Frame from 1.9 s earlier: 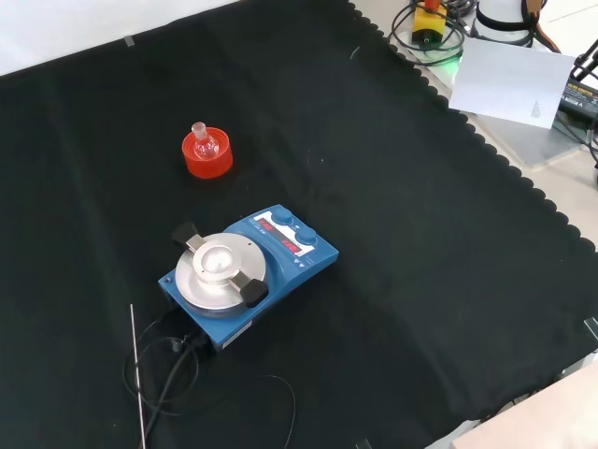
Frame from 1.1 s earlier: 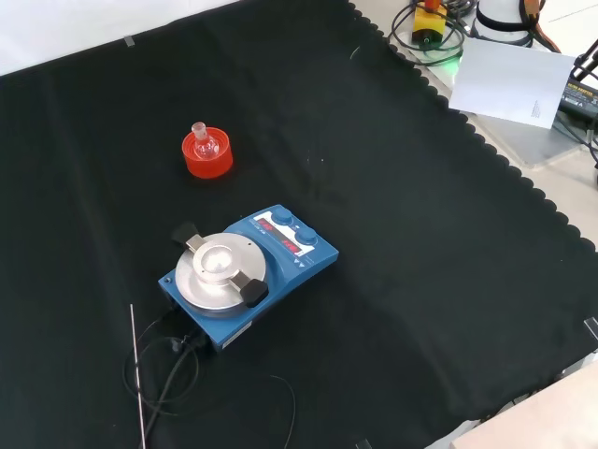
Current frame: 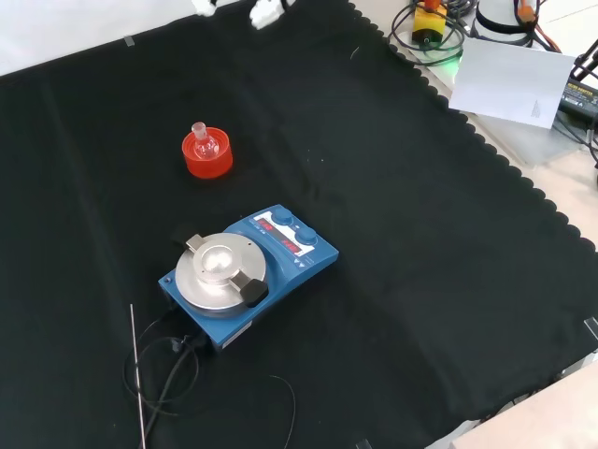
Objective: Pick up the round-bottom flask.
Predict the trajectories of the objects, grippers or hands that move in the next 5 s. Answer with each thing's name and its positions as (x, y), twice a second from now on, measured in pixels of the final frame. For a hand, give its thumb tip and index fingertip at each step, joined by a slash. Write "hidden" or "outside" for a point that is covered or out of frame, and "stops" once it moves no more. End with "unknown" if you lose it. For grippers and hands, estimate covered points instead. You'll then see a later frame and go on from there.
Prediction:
white five-fingered robot hand: (256, 22)/(207, 12) (242, 45)/(194, 36) (227, 69)/(181, 60) (214, 92)/(169, 83) (209, 107)/(163, 98) (207, 117)/(162, 109) (210, 119)/(167, 113) (213, 123)/(172, 117) (216, 127)/(177, 122) (218, 132)/(182, 127) (218, 134)/(184, 129)

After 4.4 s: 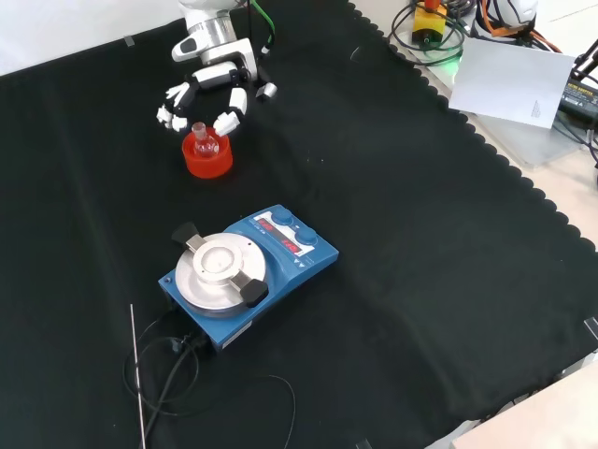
white five-fingered robot hand: (218, 131)/(181, 126) (218, 134)/(183, 128) (218, 135)/(185, 130) (217, 136)/(184, 130) (217, 137)/(184, 131) (217, 138)/(183, 131) (214, 137)/(189, 130) (212, 135)/(196, 130) (211, 134)/(202, 129) (216, 137)/(192, 130) (216, 147)/(185, 140)

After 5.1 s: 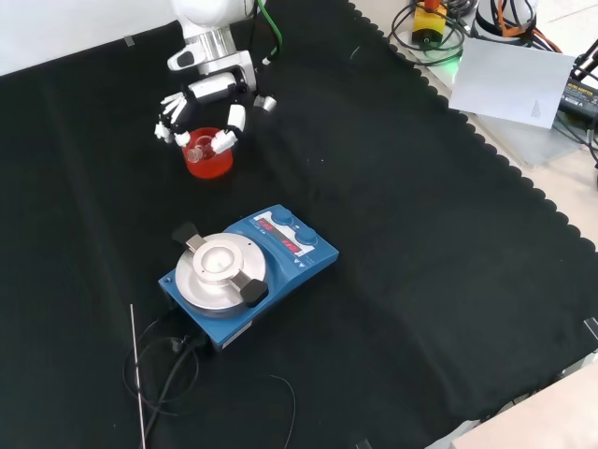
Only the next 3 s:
white five-fingered robot hand: (216, 149)/(184, 142) (215, 155)/(183, 149) (214, 158)/(183, 152) (213, 159)/(183, 153) (211, 161)/(191, 154) (212, 156)/(192, 147) (211, 136)/(191, 126)

